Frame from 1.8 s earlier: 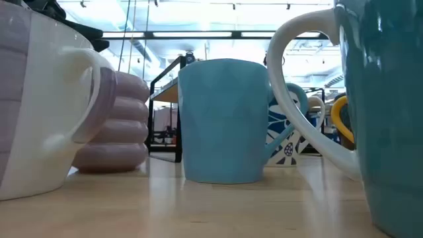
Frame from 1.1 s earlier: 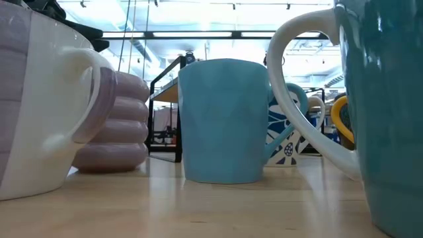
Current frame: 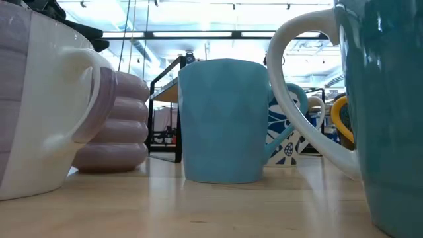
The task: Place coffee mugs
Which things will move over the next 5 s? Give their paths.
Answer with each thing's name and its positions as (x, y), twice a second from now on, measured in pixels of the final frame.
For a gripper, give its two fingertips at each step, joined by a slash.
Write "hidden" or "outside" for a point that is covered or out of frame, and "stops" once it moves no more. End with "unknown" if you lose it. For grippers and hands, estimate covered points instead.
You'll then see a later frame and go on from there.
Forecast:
robot's left gripper: (109, 42)/(103, 33) (109, 42)/(103, 33) (108, 41)/(102, 29) outside outside outside (120, 13)/(117, 1) stops
robot's right gripper: (336, 21)/(335, 30) (336, 21)/(335, 30) (337, 19)/(336, 28) (335, 18)/(333, 31) (326, 30)/(325, 40) (315, 37)/(313, 44) (338, 73)/(332, 77) (372, 89)/(360, 93) (392, 112)/(376, 111) (407, 125)/(390, 124) (399, 121)/(394, 121)

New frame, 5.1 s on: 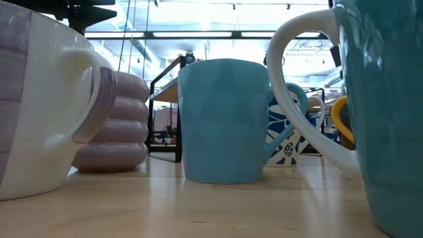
dark green and brown mug: (357, 116) (338, 84) (318, 57) (298, 57) (282, 58) (283, 60) (286, 65) (283, 69) (281, 73) stops
robot's left gripper: (119, 12)/(117, 2) (119, 13)/(117, 2) (118, 16)/(117, 6) stops
robot's right gripper: (396, 118)/(391, 118) (379, 68)/(374, 69) (334, 47)/(331, 49) (313, 56)/(311, 57) (285, 63)/(284, 64) (286, 65)/(284, 67) (292, 72)/(290, 74) (291, 70)/(287, 73) (281, 54)/(278, 58) (292, 41)/(293, 44) (317, 66)/(319, 66)

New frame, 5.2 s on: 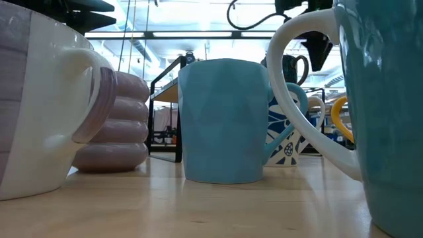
dark green and brown mug: (280, 74) (278, 74) (275, 75) (274, 75) (274, 75) (278, 74) (285, 73) (291, 71) (290, 75) stops
robot's right gripper: (313, 71)/(317, 70) (291, 67)/(296, 70) (261, 57)/(267, 62) (276, 48)/(273, 50) (293, 61)/(286, 60) (288, 71)/(284, 71) (286, 72)/(285, 72) (289, 61)/(289, 62) (284, 70)/(285, 72) (278, 60)/(281, 64) (290, 41)/(288, 44)

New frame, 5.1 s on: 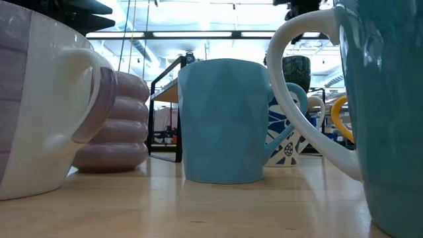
dark green and brown mug: (290, 75) (290, 75) (290, 75) (289, 76) (286, 75) (277, 72) (273, 71) (274, 73) (274, 76) (273, 78) (272, 79)
robot's right gripper: (298, 41)/(294, 44) (317, 55)/(308, 54) (313, 60)/(303, 60) (306, 72)/(301, 73) (302, 72)/(299, 72) (289, 67)/(287, 67) (280, 66)/(278, 66) (284, 72)/(283, 72) (285, 77)/(283, 77) stops

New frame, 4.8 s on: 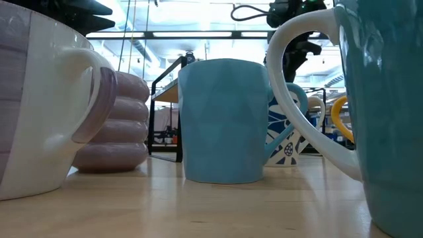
robot's right gripper: (285, 79)/(282, 79) (282, 78)/(278, 77) (277, 76)/(274, 75) (273, 75)/(271, 74) (274, 71)/(271, 70) (277, 57)/(275, 56) (269, 44)/(267, 45) (270, 34)/(268, 40) (279, 48)/(273, 53) (295, 44)/(277, 45) (301, 80)/(281, 76)

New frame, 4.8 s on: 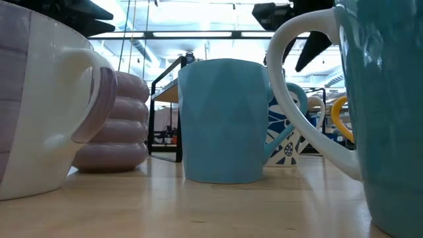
white mug with blue floral pattern: (284, 128) (284, 128) (284, 128) (287, 126) (293, 120) (303, 99) (306, 67) (303, 49) (302, 49) (306, 65) (306, 73)
robot's right gripper: (297, 70)/(278, 67) (310, 93)/(290, 89) (308, 101)/(291, 98) (312, 104)/(305, 104) (318, 102)/(314, 102) (329, 78)/(326, 78) (330, 51)/(327, 51) (325, 38)/(323, 38) (321, 38)/(319, 38) (323, 56)/(321, 56) (320, 61)/(319, 61)

